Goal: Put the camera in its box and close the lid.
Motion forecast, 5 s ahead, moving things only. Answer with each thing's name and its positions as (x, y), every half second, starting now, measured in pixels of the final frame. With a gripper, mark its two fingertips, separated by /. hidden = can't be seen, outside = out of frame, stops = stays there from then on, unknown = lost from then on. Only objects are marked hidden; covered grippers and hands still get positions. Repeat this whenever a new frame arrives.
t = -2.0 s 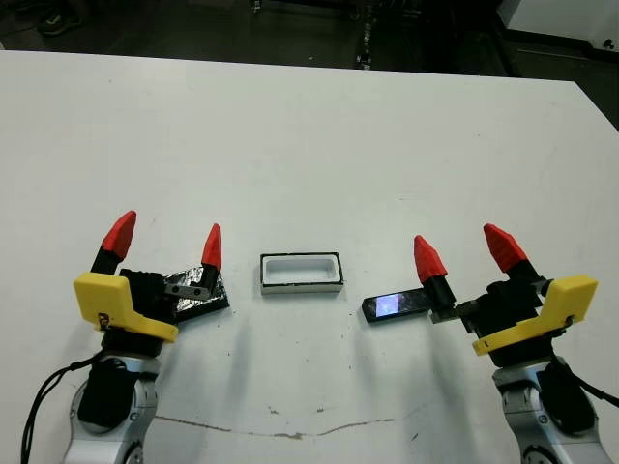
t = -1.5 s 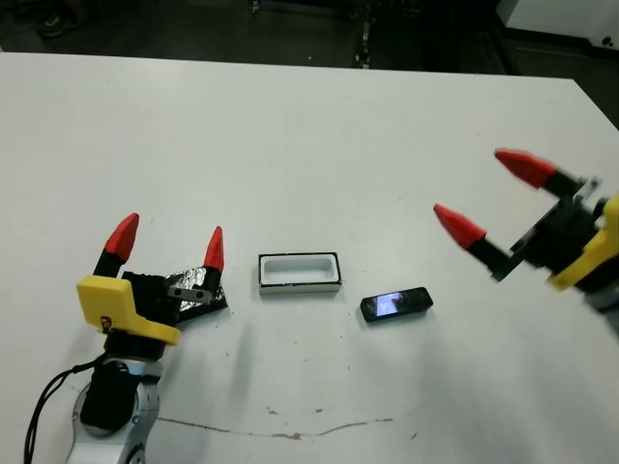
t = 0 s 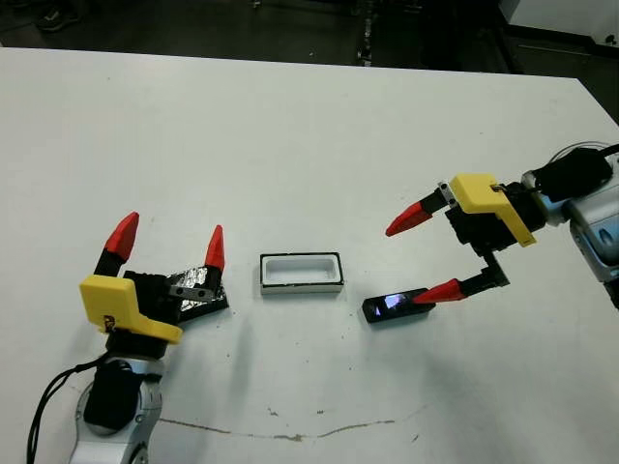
small black camera: (398, 304) (398, 304) (398, 304) (398, 304) (398, 304) (396, 301) (396, 292) (398, 286) (380, 264) (348, 253) (316, 242)
right gripper: (412, 301)/(386, 234) (407, 319)/(382, 256) (405, 328)/(380, 265) (399, 333)/(378, 270) (398, 332)/(380, 271) (386, 314)/(379, 278) (384, 302)/(379, 279) (386, 295)/(382, 272) (367, 271)/(365, 249) (335, 258)/(333, 238) (303, 248)/(301, 227)

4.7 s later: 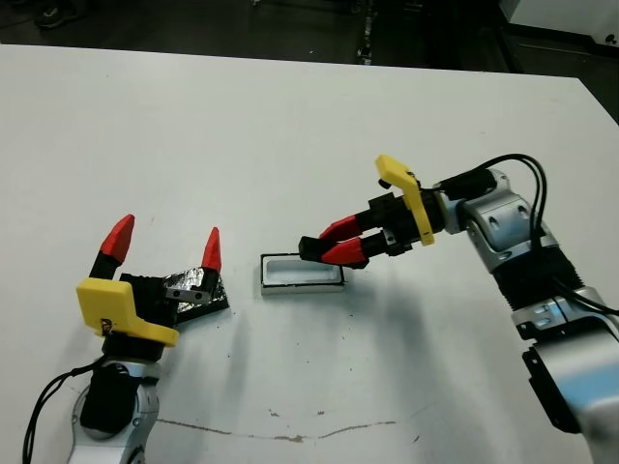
small black camera: (334, 252) (305, 236) (294, 252) (297, 264) (303, 264) (304, 267) stops
right gripper: (321, 258)/(318, 238) (291, 242)/(290, 220) (280, 258)/(281, 237) (280, 272)/(282, 249) (287, 271)/(287, 249) (290, 275)/(290, 252) (293, 278)/(293, 255) (309, 289)/(308, 249) (324, 269)/(327, 212) (359, 231)/(376, 182) (419, 225)/(450, 204)

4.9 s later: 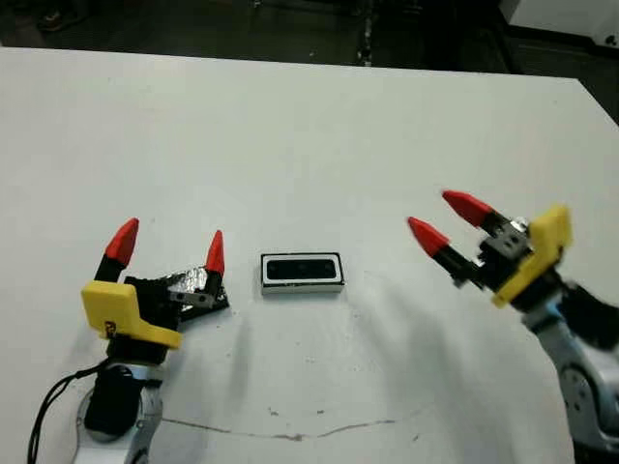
left gripper: (135, 218)/(220, 231) (143, 207)/(222, 236) (167, 200)/(211, 263) (184, 209)/(187, 292) (194, 225)/(192, 301) (194, 243)/(196, 316) (191, 251)/(197, 321) (185, 253)/(194, 322) (180, 255)/(191, 322) (175, 258)/(187, 323) (175, 263)/(187, 320)
right gripper: (408, 218)/(443, 192) (444, 238)/(459, 230) (445, 237)/(451, 234) (443, 235)/(448, 232) (442, 237)/(448, 233) (442, 242)/(448, 239) stops

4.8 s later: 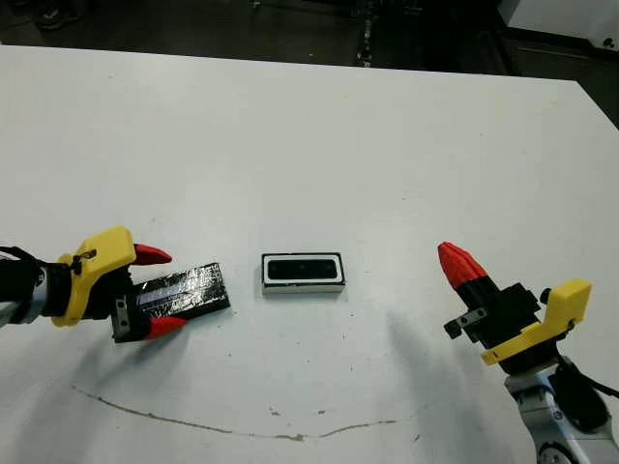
glossy black box lid: (177, 300) (178, 297) (181, 281) (204, 266) (238, 258) (259, 254) (272, 261) (280, 263) (290, 267) (297, 267) (306, 268)
left gripper: (172, 259)/(187, 322) (178, 269)/(187, 317) (179, 260)/(192, 297) (199, 246)/(217, 281) (237, 239)/(251, 275) (259, 234)/(270, 272) (270, 242)/(280, 282) (280, 244)/(288, 285) (293, 246)/(297, 287) (300, 246)/(306, 288) (309, 247)/(317, 288)

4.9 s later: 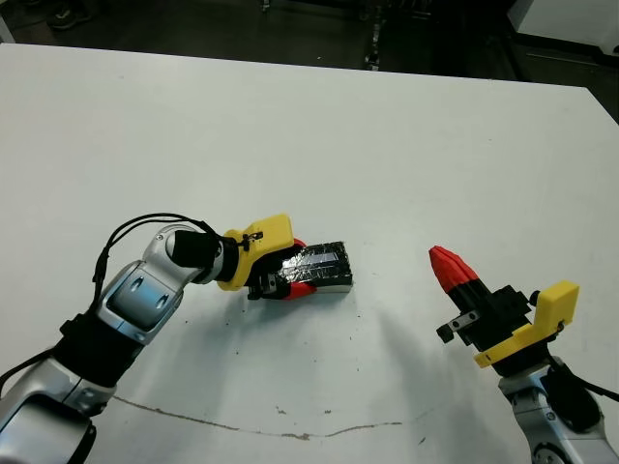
left gripper: (308, 247)/(316, 288) (312, 247)/(321, 289) (320, 249)/(327, 292) (318, 249)/(325, 299) (316, 248)/(323, 306) (282, 247)/(293, 309) (226, 235)/(245, 292) (215, 187)/(253, 226) (263, 178)/(295, 196) (301, 215)/(309, 222) (311, 240)/(314, 244)

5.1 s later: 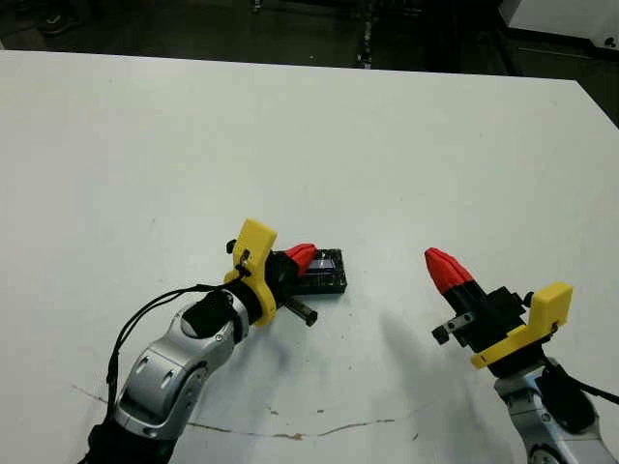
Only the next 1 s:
left gripper: (312, 245)/(315, 248) (263, 212)/(267, 216) (214, 180)/(219, 183)
right gripper: (426, 251)/(431, 247) (428, 243)/(434, 240) (431, 236)/(437, 233)

